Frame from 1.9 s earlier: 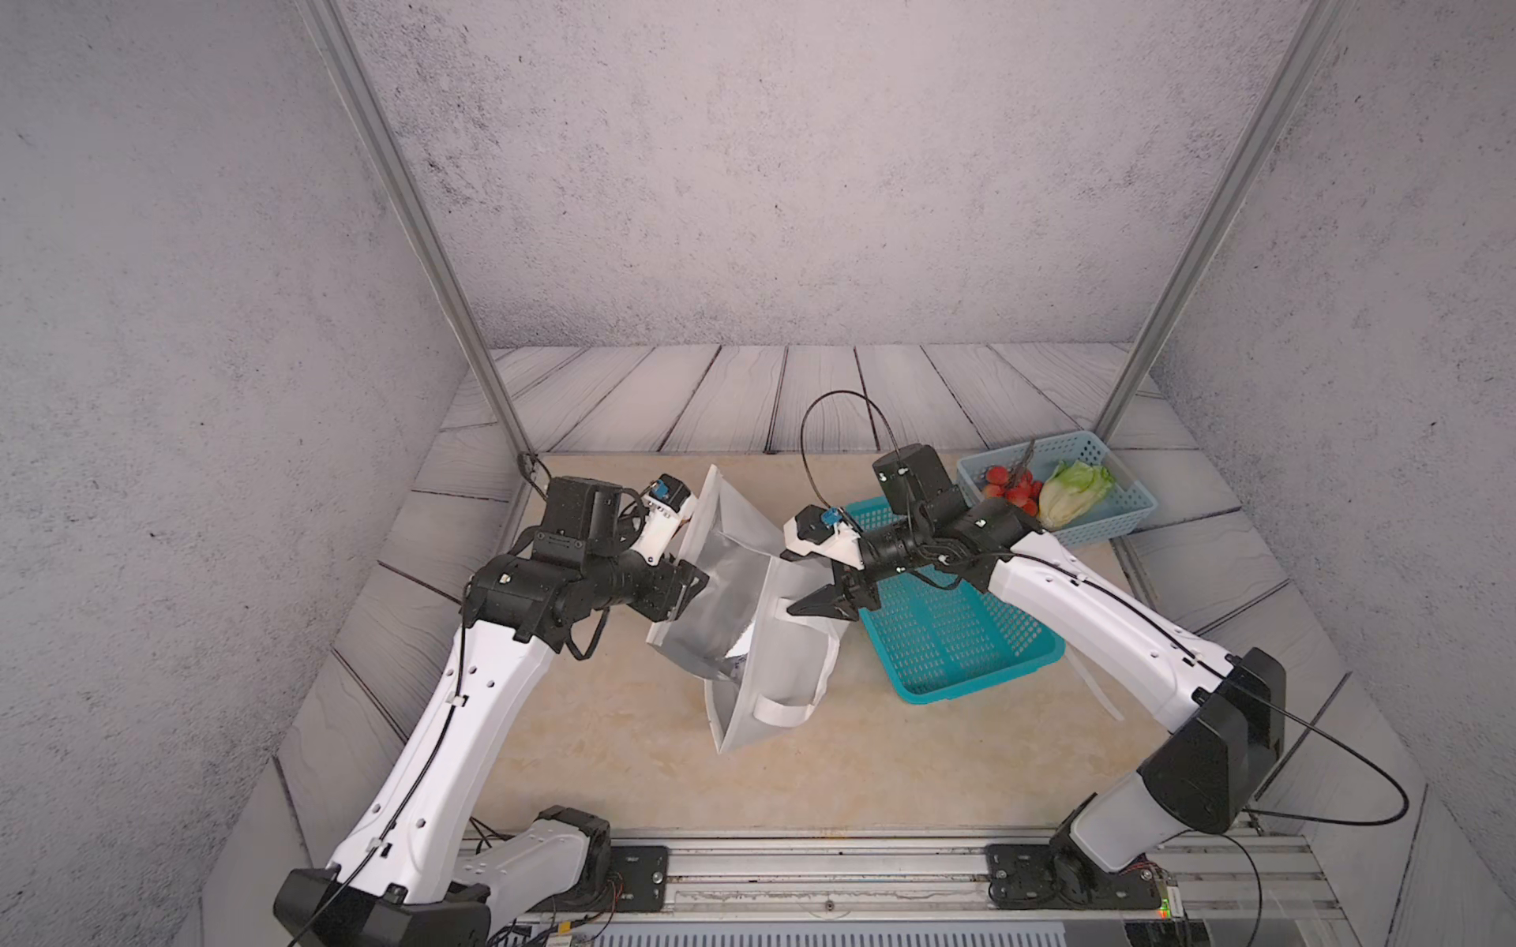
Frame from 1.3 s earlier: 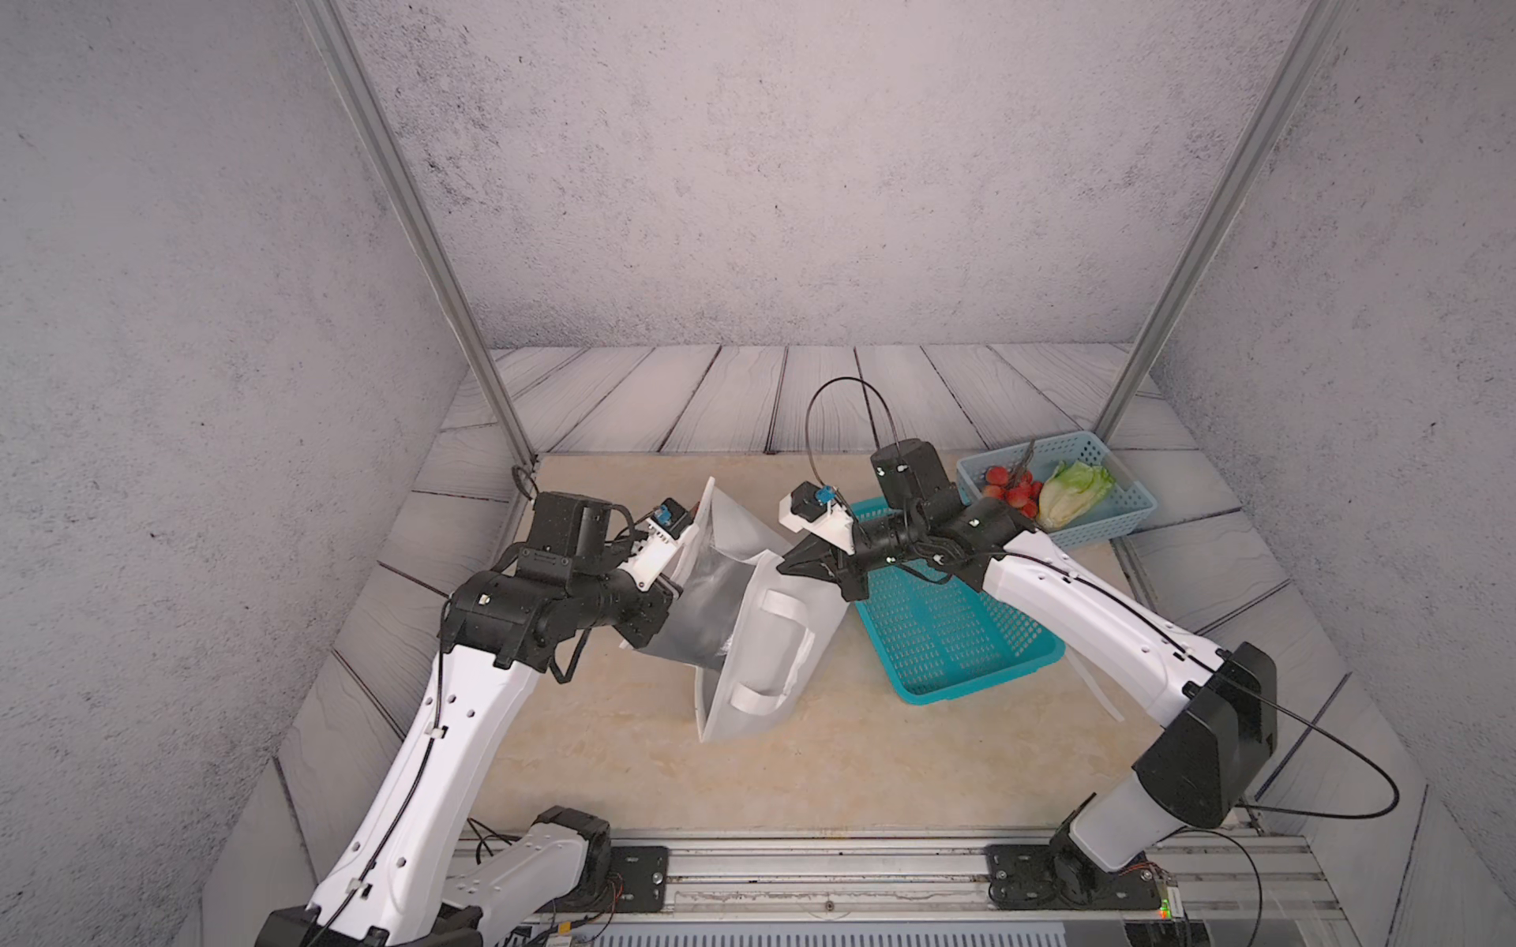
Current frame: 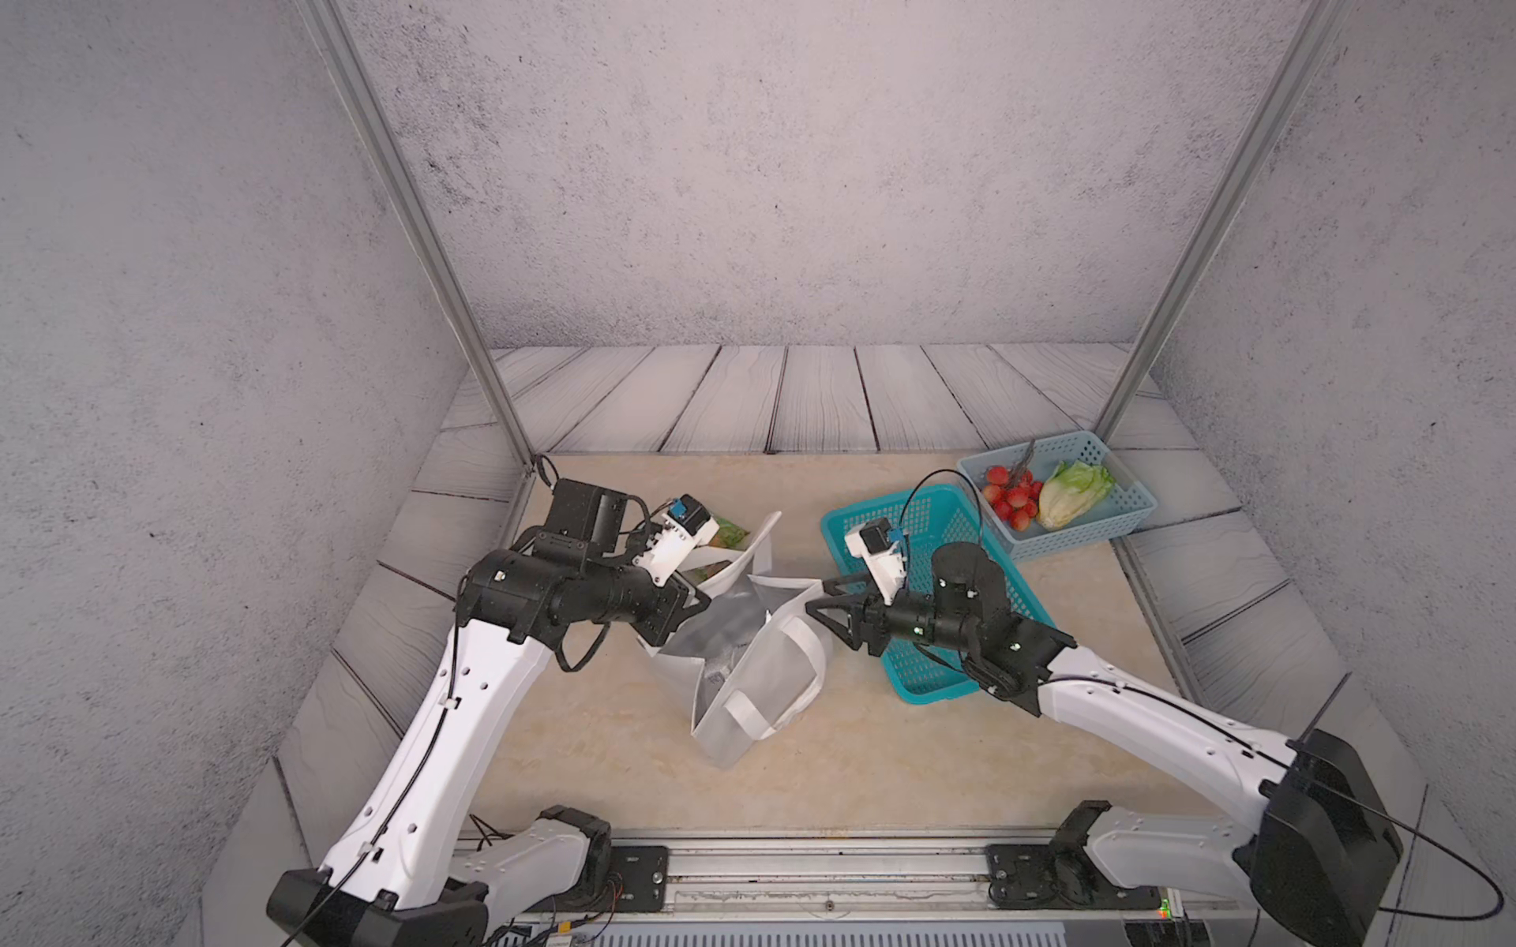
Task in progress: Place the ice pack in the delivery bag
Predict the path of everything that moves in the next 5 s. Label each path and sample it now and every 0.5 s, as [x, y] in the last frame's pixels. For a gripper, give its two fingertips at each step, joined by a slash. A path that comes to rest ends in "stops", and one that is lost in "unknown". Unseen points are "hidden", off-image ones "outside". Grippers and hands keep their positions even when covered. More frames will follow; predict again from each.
white insulated delivery bag: [744, 649] [751, 649] [733, 649] [722, 645] [715, 642] stops
robot's left gripper: [706, 601]/[709, 603] [720, 583]/[725, 586] [721, 587]/[729, 592] [701, 579]/[741, 597] [593, 534]/[659, 524] [667, 583]/[715, 569] [649, 587]/[699, 570] [624, 536]/[672, 512] [658, 574]/[689, 549] [672, 576]/[696, 551] [673, 575]/[691, 555]
robot's right gripper: [808, 606]/[824, 588] [853, 644]/[870, 613] [767, 615]/[791, 593] [745, 614]/[766, 592] [744, 614]/[766, 592] [732, 615]/[752, 595] [724, 608]/[743, 589] [726, 609]/[744, 591] [716, 605]/[730, 590] [706, 600]/[721, 585] [703, 600]/[718, 586]

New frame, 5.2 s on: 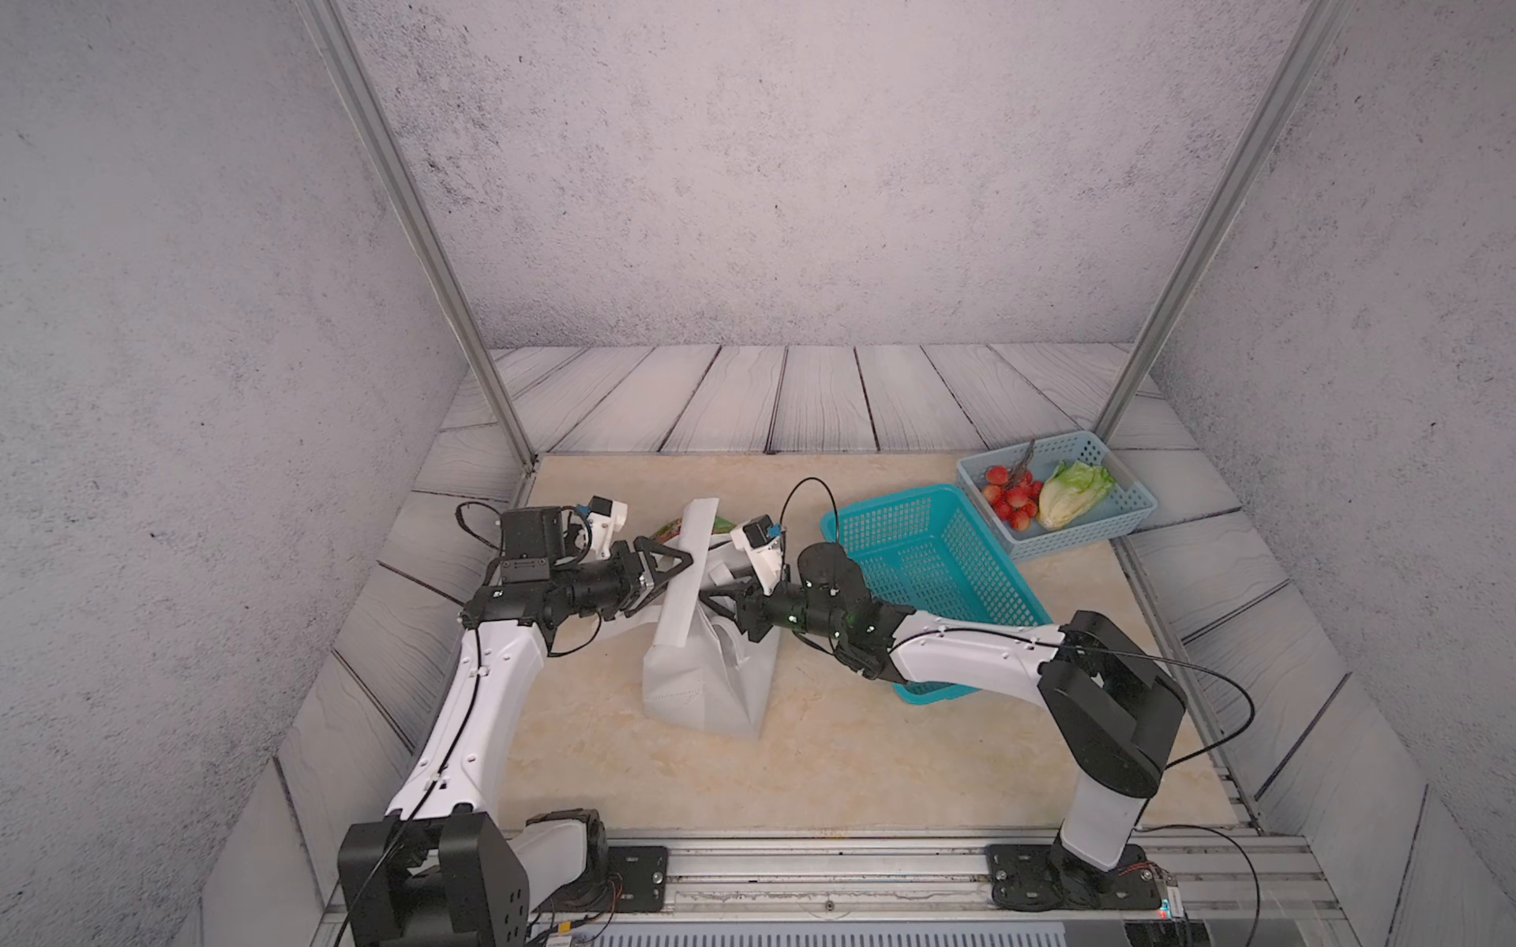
white insulated delivery bag: [708, 634] [708, 634] [709, 635] [711, 639] [713, 641] [715, 646] [723, 646] [729, 649] [747, 664] [758, 682] [762, 688]
robot's left gripper: [673, 577]/[690, 558] [681, 586]/[698, 570] [682, 592]/[700, 582] [690, 591]/[691, 590] [699, 588]/[700, 588] [704, 593]/[705, 593] [704, 599]/[706, 599] [717, 601]/[718, 601] [736, 618]/[737, 619] [752, 635]/[752, 636] [750, 640]/[750, 642]
robot's right gripper: [699, 596]/[714, 583] [689, 598]/[703, 585] [686, 600]/[699, 588] [692, 609]/[705, 596] [740, 633]/[746, 621] [687, 662]/[691, 655] [794, 584]/[823, 554] [777, 614]/[792, 560] [793, 612]/[798, 553] [805, 615]/[805, 592] [857, 645]/[869, 576]

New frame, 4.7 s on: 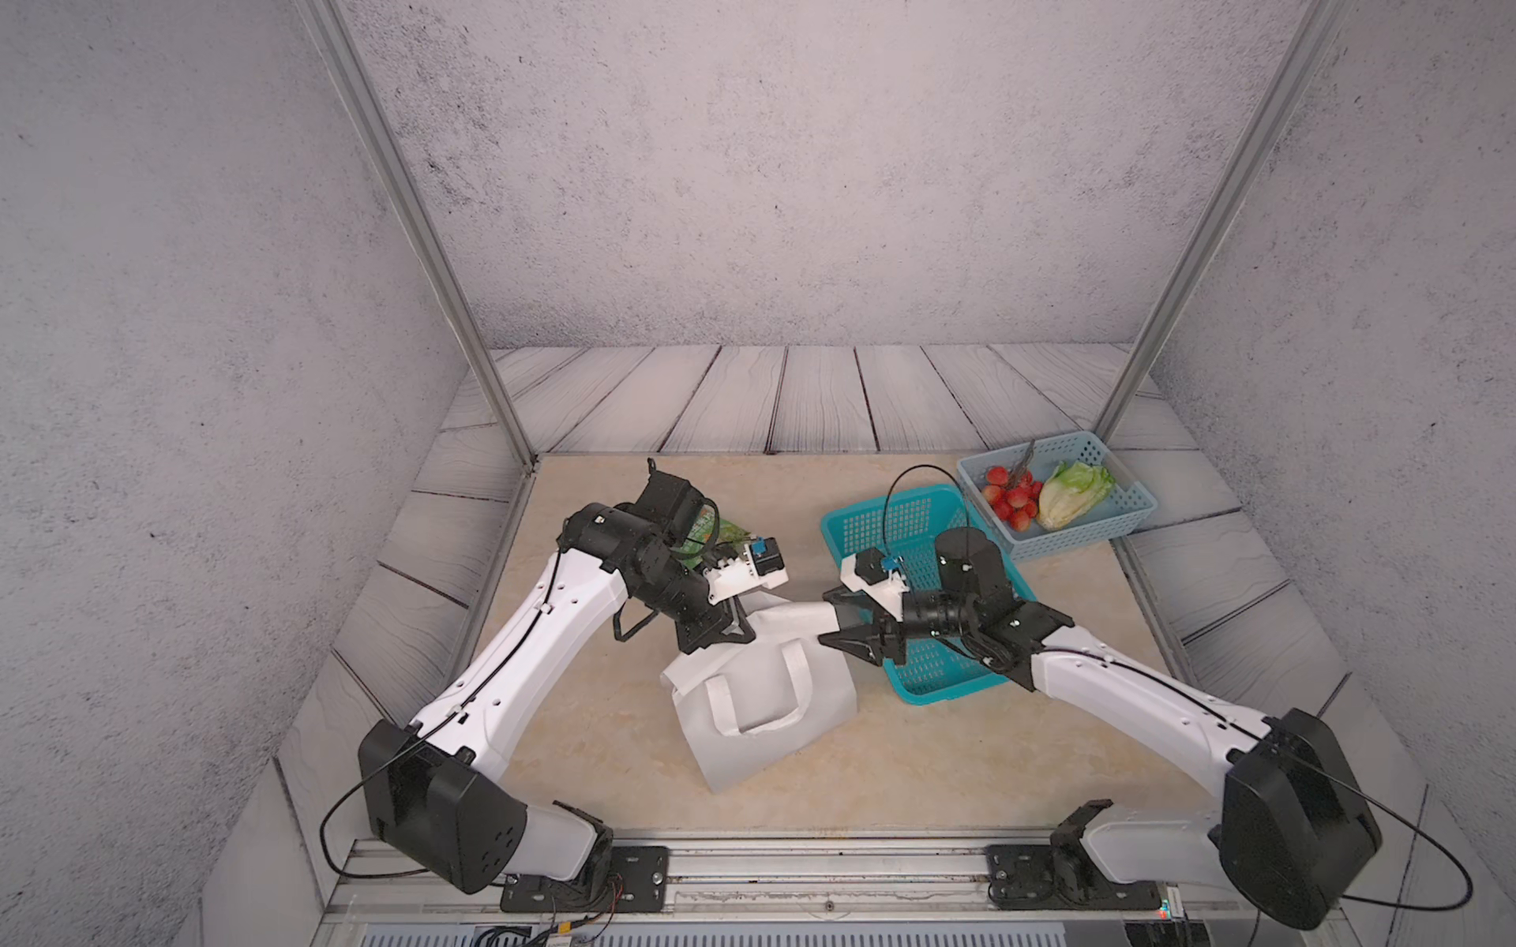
robot's left gripper: [751, 637]/[751, 638] [753, 641]/[753, 643] [753, 645]/[754, 647] [750, 649]/[751, 651] [743, 645]/[746, 657] [691, 653]/[705, 692] [659, 672]/[684, 746] [674, 647]/[708, 700] [686, 652]/[717, 706] [702, 669]/[706, 675] [704, 671]/[709, 681]
robot's right gripper: [821, 637]/[826, 600] [828, 624]/[833, 564] [792, 632]/[790, 612] [798, 636]/[797, 620] [802, 632]/[802, 631] [813, 633]/[813, 632] [814, 633]/[814, 632] [817, 630]/[817, 629] [818, 629]/[818, 628] [820, 628]/[820, 627] [840, 642]/[841, 582]

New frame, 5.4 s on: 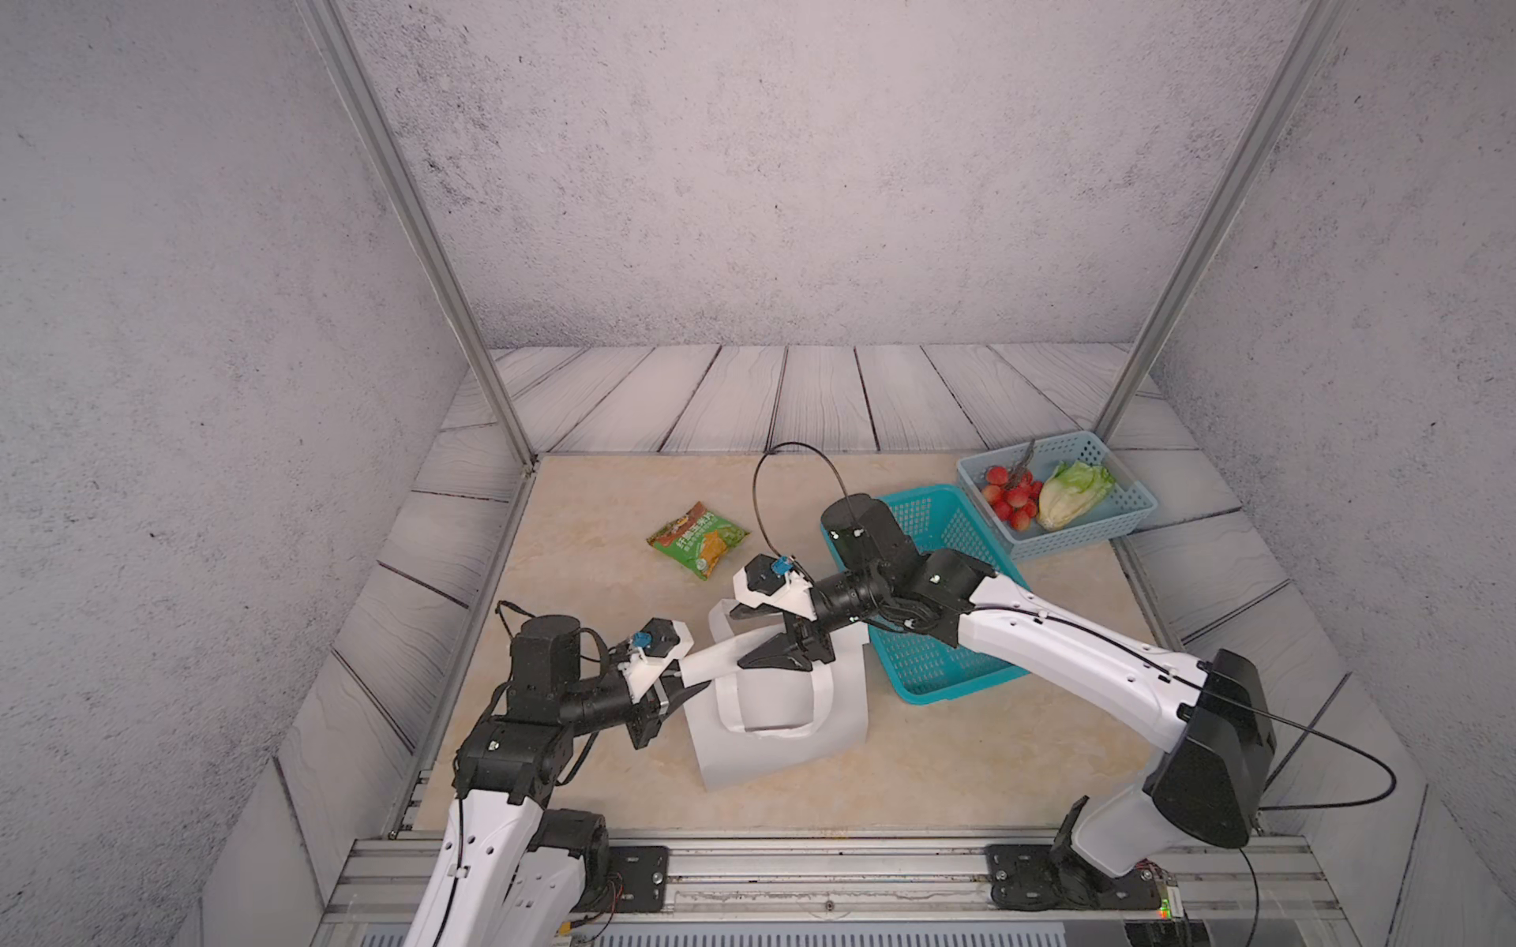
robot's left gripper: [704, 670]/[709, 679] [705, 671]/[708, 678] [705, 675]/[709, 682] [665, 645]/[701, 719] [691, 646]/[706, 673] [700, 668]/[701, 670] [701, 668]/[702, 670] [700, 668]/[701, 670] [697, 659]/[703, 671] [615, 575]/[680, 622] [537, 620]/[611, 611]
robot's right gripper: [739, 664]/[733, 620] [714, 675]/[710, 648] [711, 676]/[709, 664] [713, 670]/[713, 669] [717, 672]/[717, 671] [724, 680]/[721, 663] [747, 686]/[741, 634] [778, 669]/[776, 625] [773, 671]/[770, 627] [879, 583]/[923, 524] [1025, 578]/[1082, 606]

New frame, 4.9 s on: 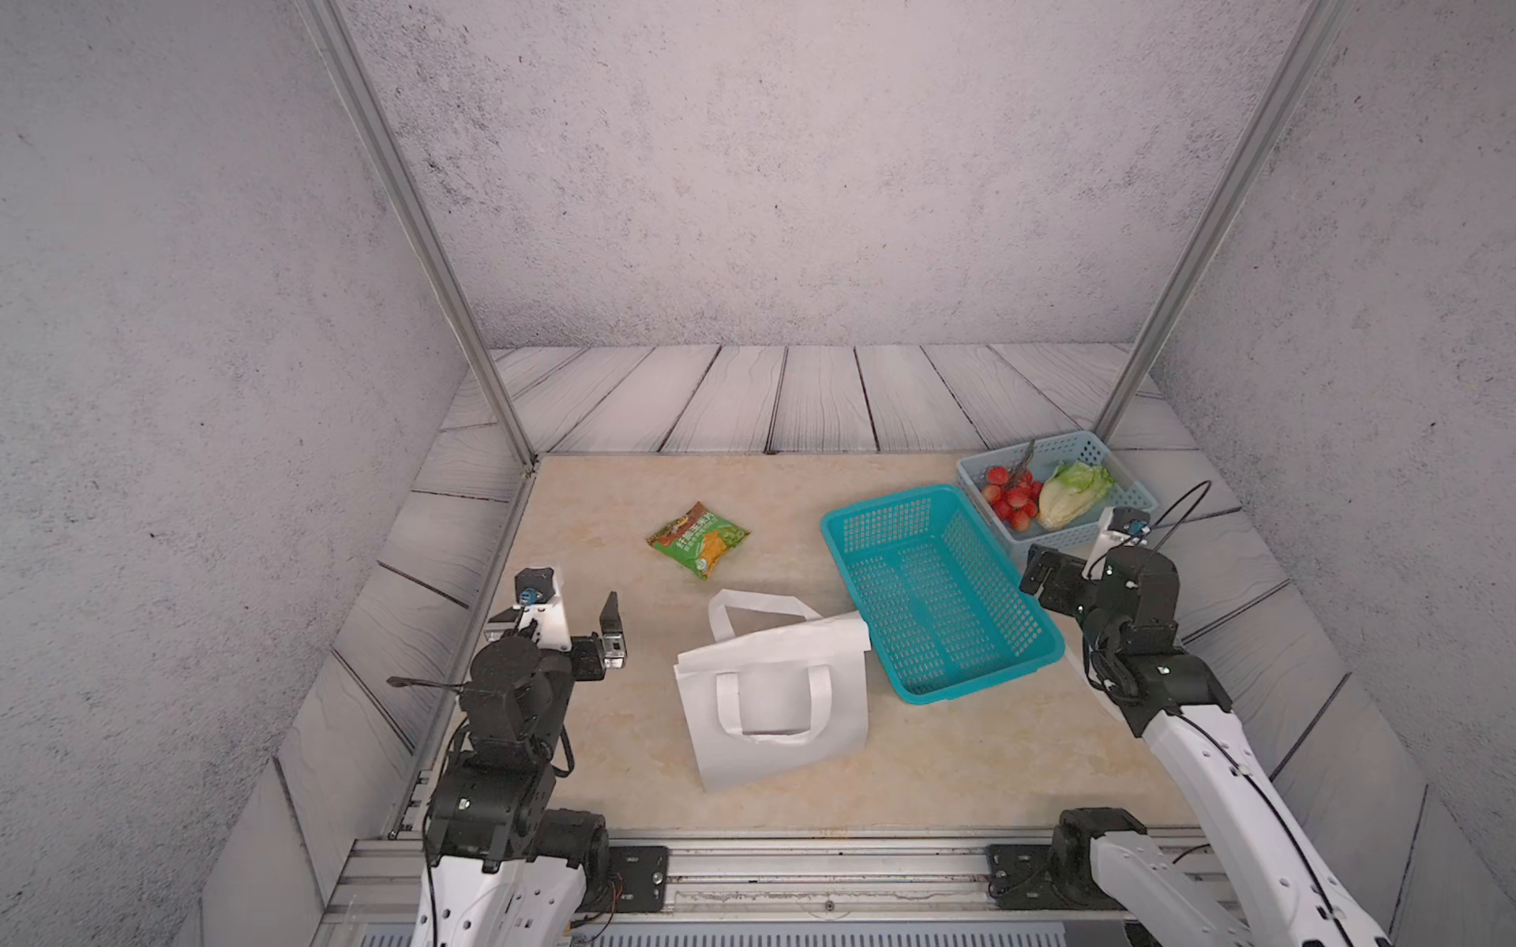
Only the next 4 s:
teal plastic basket: [943, 594] [910, 585] [854, 567] stops
robot's left gripper: [535, 598]/[613, 595] [545, 606]/[614, 592] [537, 613]/[605, 596] [559, 622]/[620, 610] [566, 584]/[625, 575] stops
robot's right gripper: [1036, 548]/[1101, 569] [974, 558]/[1012, 572] [942, 526]/[993, 529] [998, 595]/[1057, 603] [1009, 593]/[1069, 604] [1017, 584]/[1078, 598] [1010, 558]/[1070, 570] [1007, 569]/[1067, 579] [1016, 584]/[1078, 598]

